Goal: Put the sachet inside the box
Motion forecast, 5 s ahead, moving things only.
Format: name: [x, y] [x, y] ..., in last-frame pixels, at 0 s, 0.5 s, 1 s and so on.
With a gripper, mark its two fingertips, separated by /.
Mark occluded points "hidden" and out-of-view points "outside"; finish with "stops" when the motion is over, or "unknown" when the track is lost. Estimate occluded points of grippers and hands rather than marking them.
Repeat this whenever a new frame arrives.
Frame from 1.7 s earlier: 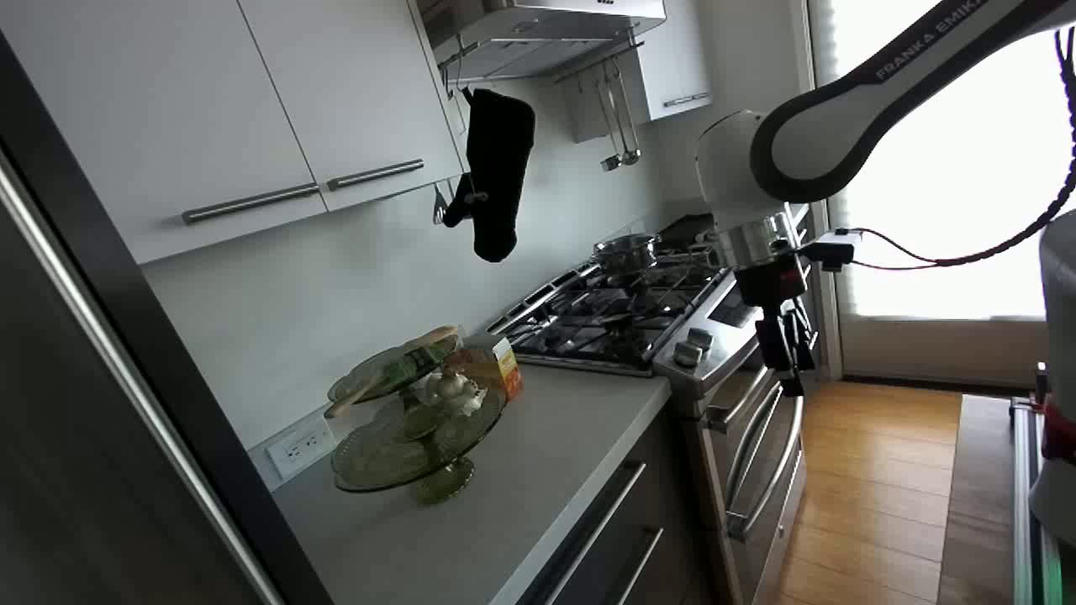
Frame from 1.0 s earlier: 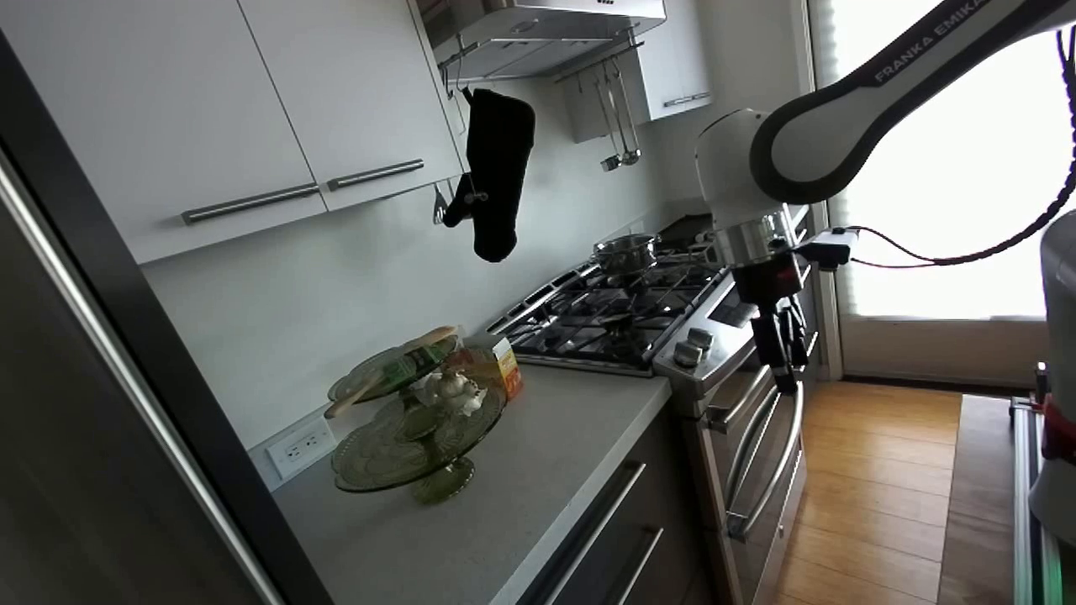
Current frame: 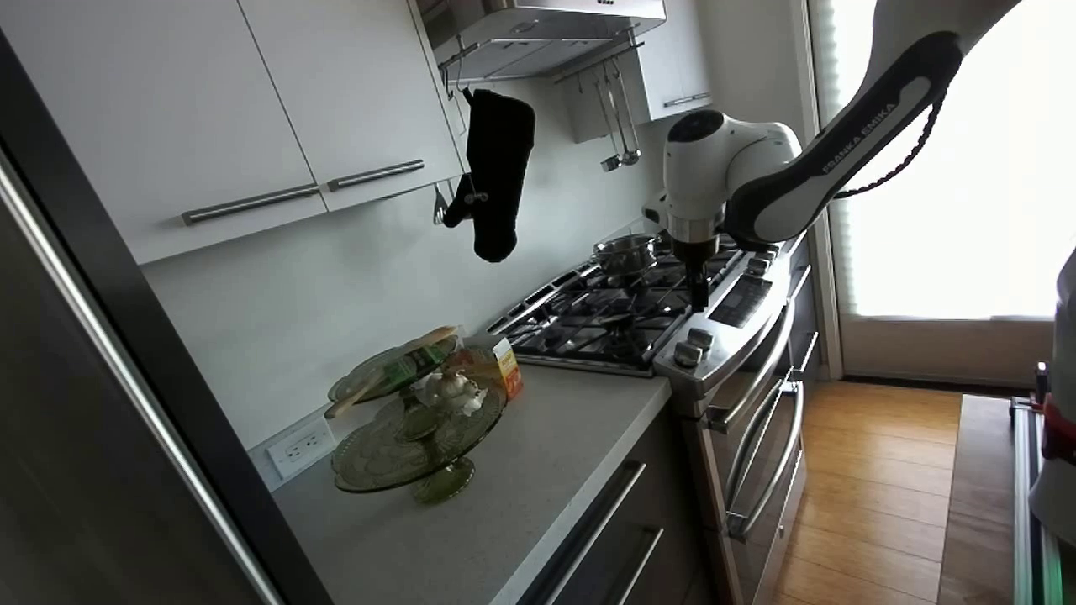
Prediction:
green sachet: [617, 319] [617, 319] [617, 319] [617, 319] [617, 319] [617, 319] [617, 319] [617, 319] [615, 319] [611, 307] [594, 264]
gripper: [689, 276]/[696, 310] [686, 276]/[693, 310] [675, 274]/[679, 306] [653, 275]/[664, 306] [634, 290]/[645, 313] [623, 305]/[628, 314] [622, 314]/[626, 321] [620, 314]/[622, 318] [619, 314]/[620, 315] [614, 297]/[614, 297] [602, 257]/[602, 258]

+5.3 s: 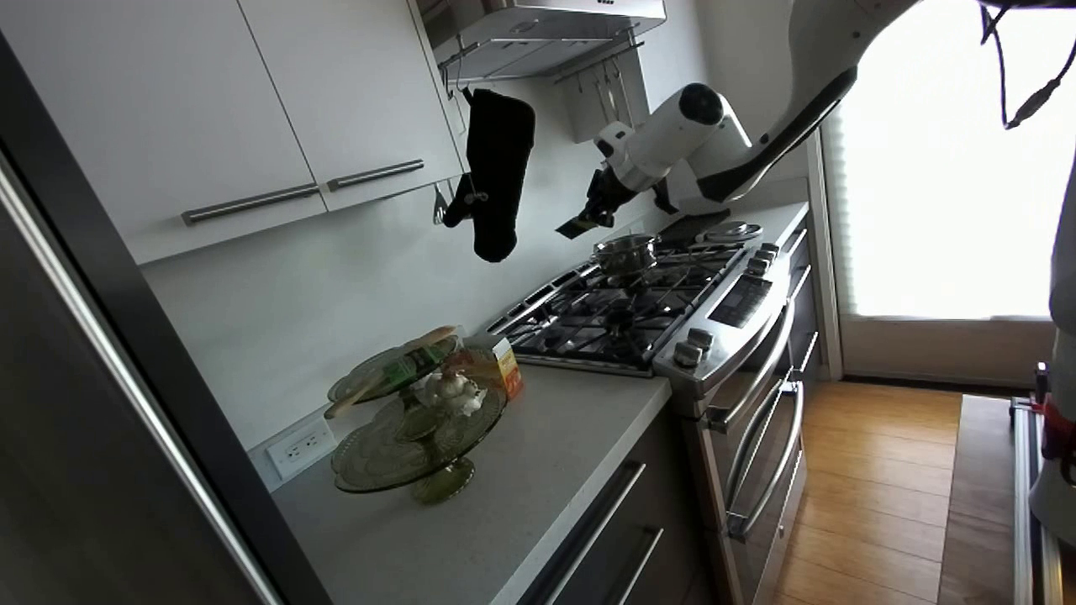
green sachet: [575, 227] [563, 223] [551, 218] [530, 244] [503, 288] [484, 311] [470, 320] [471, 332] [480, 329] [484, 332] [486, 337]
gripper: [581, 219]/[581, 220] [551, 207]/[552, 208] [554, 207]/[554, 208] [541, 229]/[541, 229] [509, 284]/[509, 284] [486, 291]/[486, 291] [472, 299]/[472, 300] [474, 320]/[474, 320] [483, 315]/[484, 315] [486, 320]/[486, 320] [485, 327]/[486, 327]

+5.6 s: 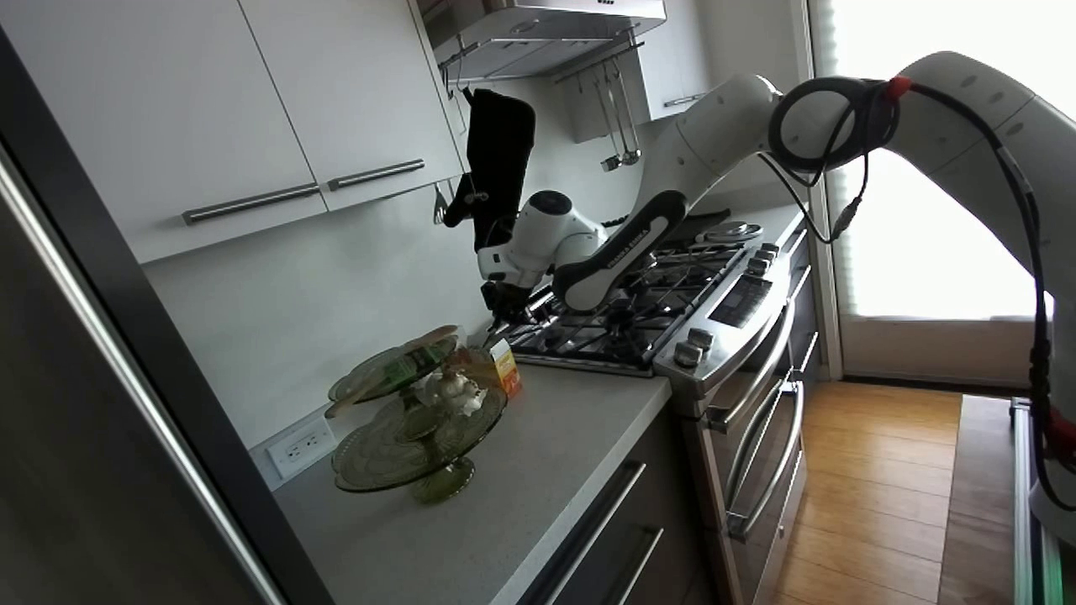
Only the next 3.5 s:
gripper: [495, 325]/[496, 325] [492, 327]/[493, 328] [486, 331]/[489, 333] [474, 319]/[496, 333] [468, 278]/[499, 302] [501, 249]/[532, 268] [575, 218]/[599, 240] [653, 203]/[667, 228]

